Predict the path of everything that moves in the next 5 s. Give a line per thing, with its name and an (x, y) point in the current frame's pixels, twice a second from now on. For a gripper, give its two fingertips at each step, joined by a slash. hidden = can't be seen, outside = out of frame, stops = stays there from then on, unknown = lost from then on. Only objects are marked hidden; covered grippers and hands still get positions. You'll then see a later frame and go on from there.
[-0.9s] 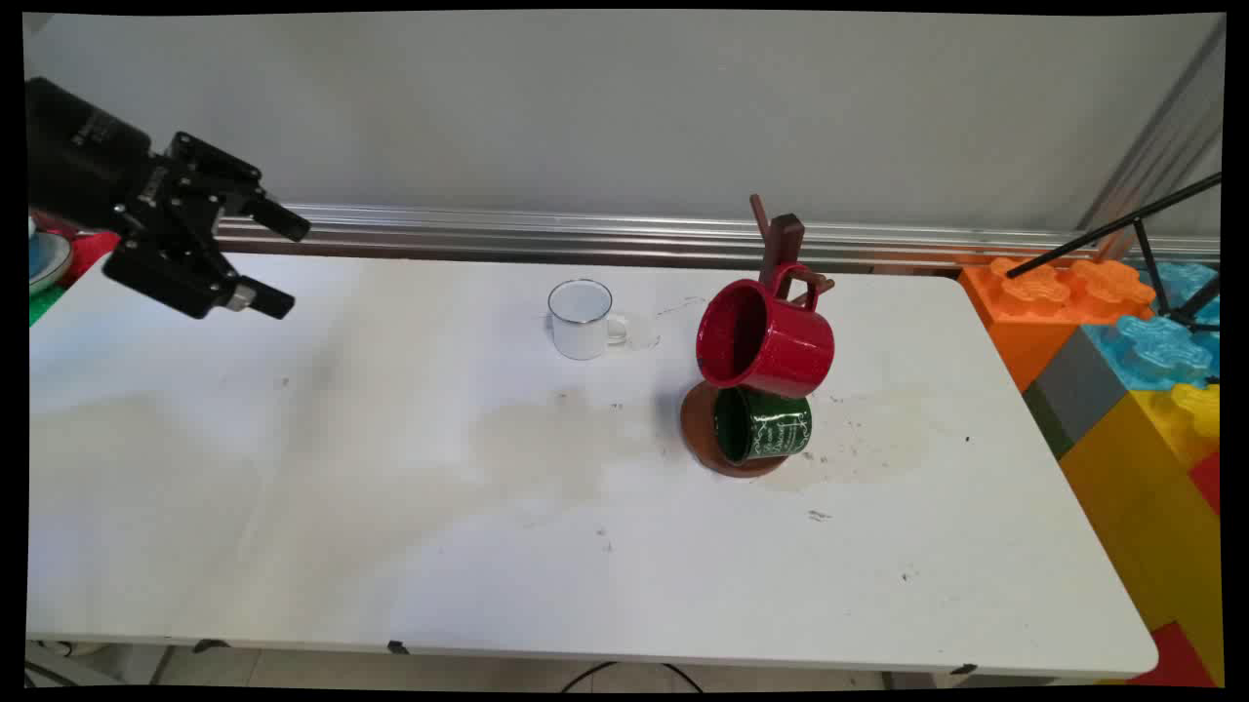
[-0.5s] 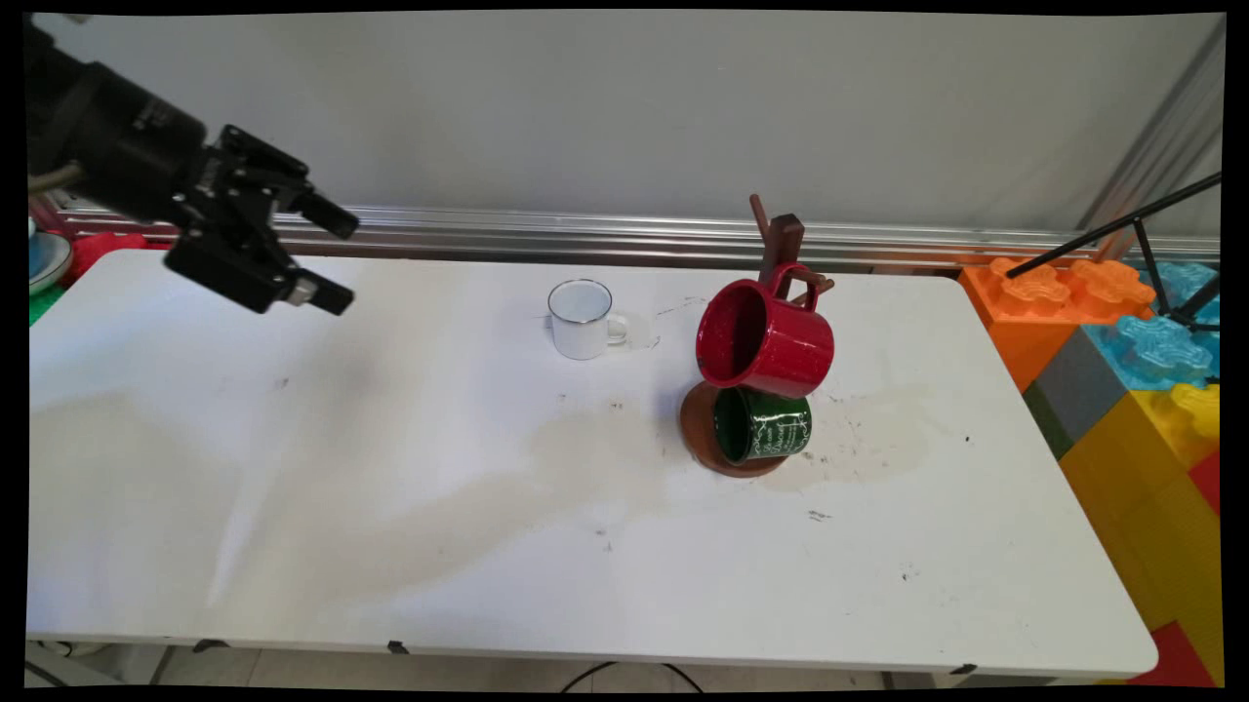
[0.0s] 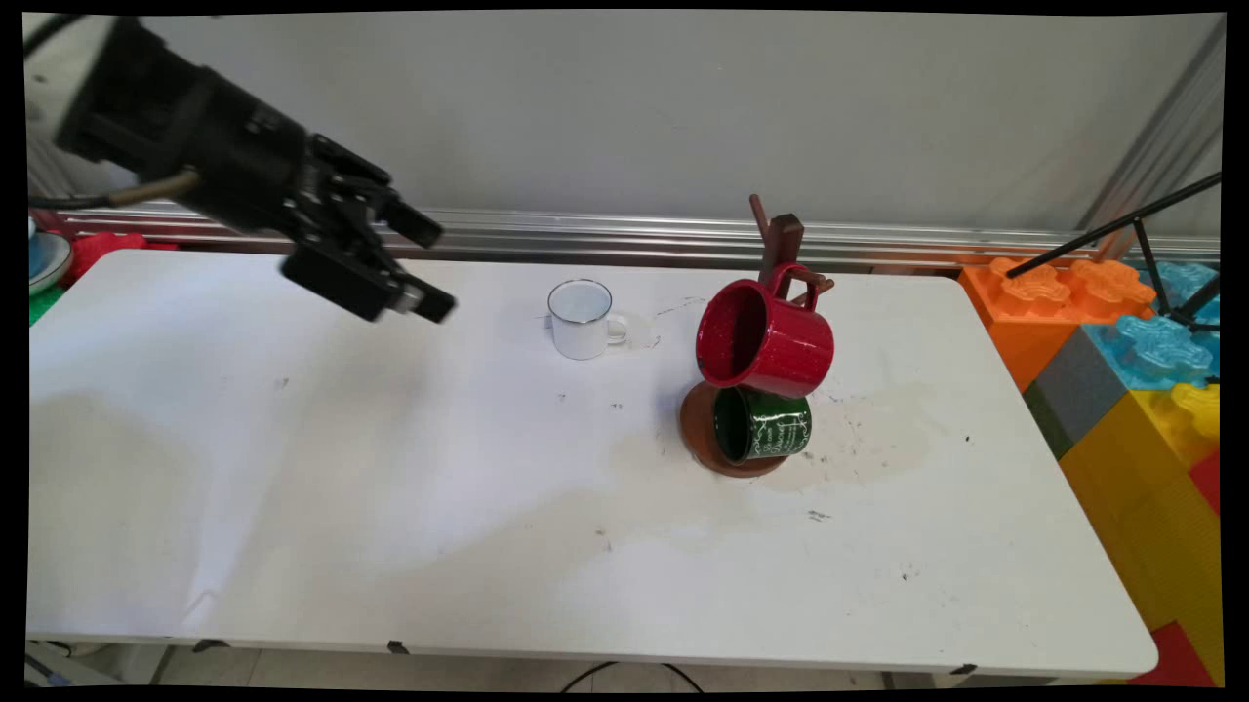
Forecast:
red mug: (767, 335) (767, 335) (767, 335) (767, 335) (767, 335) (768, 335) (771, 335) (775, 335) (782, 330) (790, 320) (781, 319)
gripper: (451, 310)/(437, 238) (575, 334)/(545, 260) (667, 356)/(627, 282) (723, 382)/(684, 308) (764, 402)/(729, 330) (787, 409)/(756, 343) (797, 399)/(773, 350) (807, 389)/(789, 357) (815, 379)/(801, 357) (820, 372)/(808, 350) (811, 377)/(798, 353)

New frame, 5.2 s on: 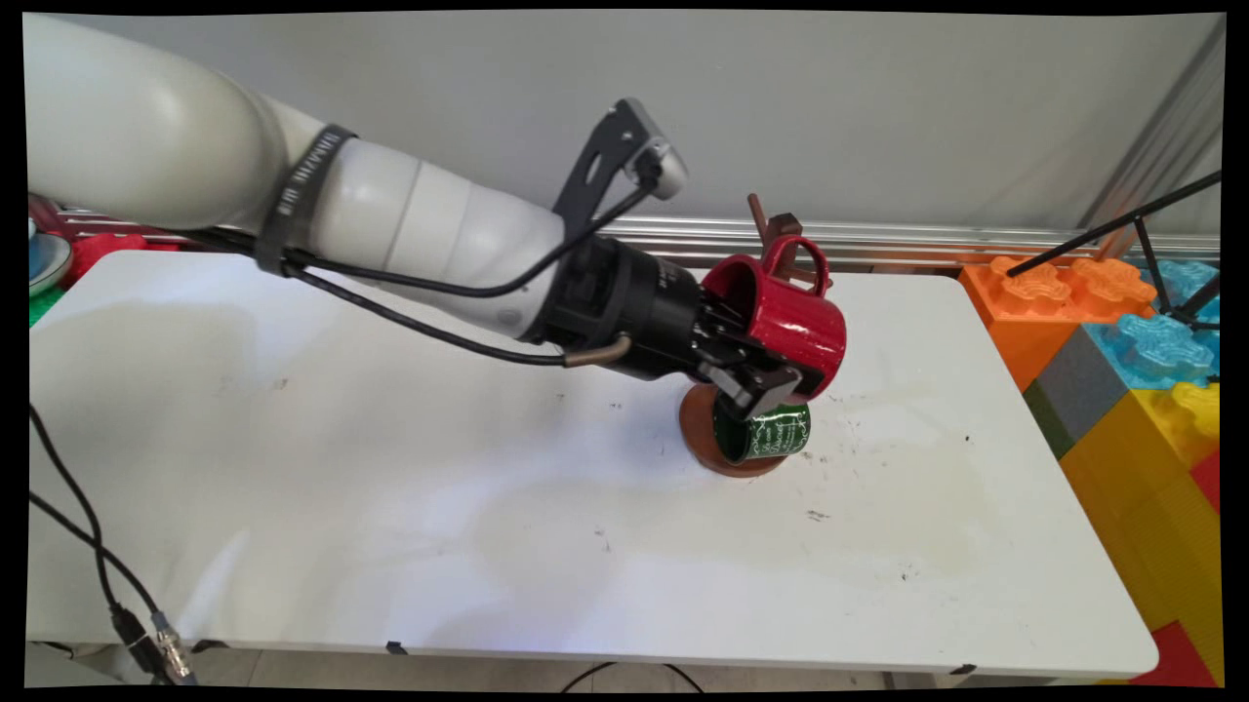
red mug: (775, 320) (731, 305) (661, 276) (597, 261) (543, 253) (528, 296) (533, 335) (546, 360) (556, 376) (559, 384) (562, 391)
gripper: (806, 380)/(792, 355) (762, 369)/(750, 342) (685, 342)/(677, 314) (610, 324)/(606, 297) (541, 314)/(543, 289) (524, 353)/(526, 331) (525, 388)/(529, 369) (538, 408)/(542, 389) (544, 419)/(550, 402) (548, 434)/(553, 400) (552, 449)/(556, 398)

